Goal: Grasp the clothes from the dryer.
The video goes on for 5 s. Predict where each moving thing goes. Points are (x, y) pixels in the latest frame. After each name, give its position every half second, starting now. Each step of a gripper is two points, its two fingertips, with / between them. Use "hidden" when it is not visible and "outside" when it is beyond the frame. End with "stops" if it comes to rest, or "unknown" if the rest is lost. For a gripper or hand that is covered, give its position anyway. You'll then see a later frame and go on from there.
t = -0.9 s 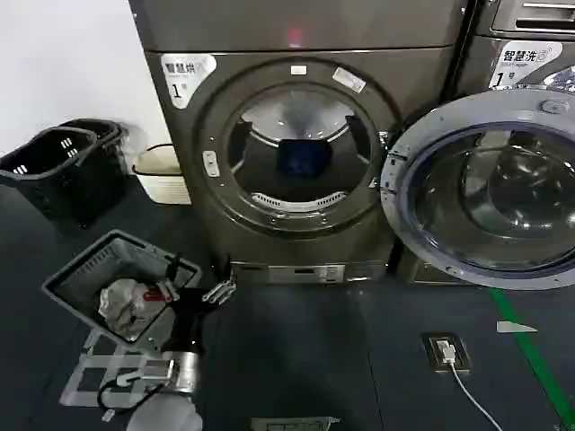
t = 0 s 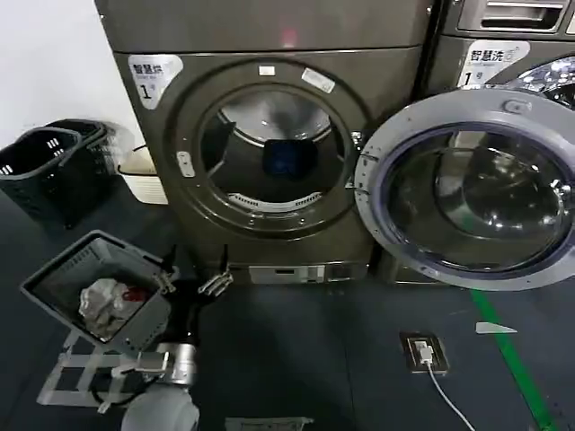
dark blue cloth: (289, 158) (278, 158) (267, 158) (261, 162) (262, 169) (261, 179) (260, 190) (258, 201) hidden hidden hidden
black two-finger gripper: (174, 245)/(226, 244) (176, 243)/(228, 244) (177, 241)/(229, 243) (178, 237)/(230, 240) (178, 233)/(229, 237) (179, 231)/(230, 235) stops

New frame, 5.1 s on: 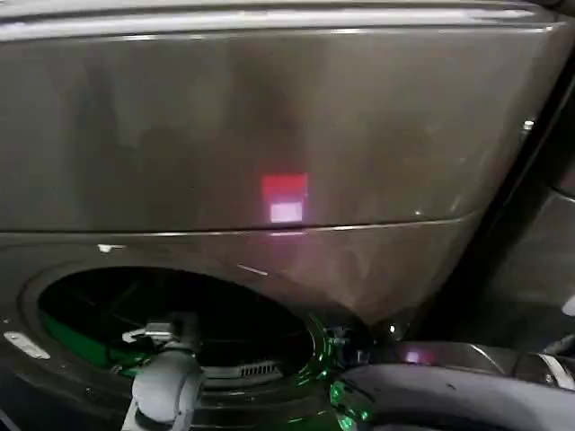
black two-finger gripper: (181, 226)/(230, 229) (190, 206)/(231, 210) (199, 189)/(235, 194) (204, 190)/(236, 196) (211, 195)/(239, 201) (216, 197)/(237, 201) (217, 195)/(230, 198) (217, 193)/(223, 195) (213, 196)/(219, 197) (215, 202)/(221, 204) (217, 203)/(223, 205)

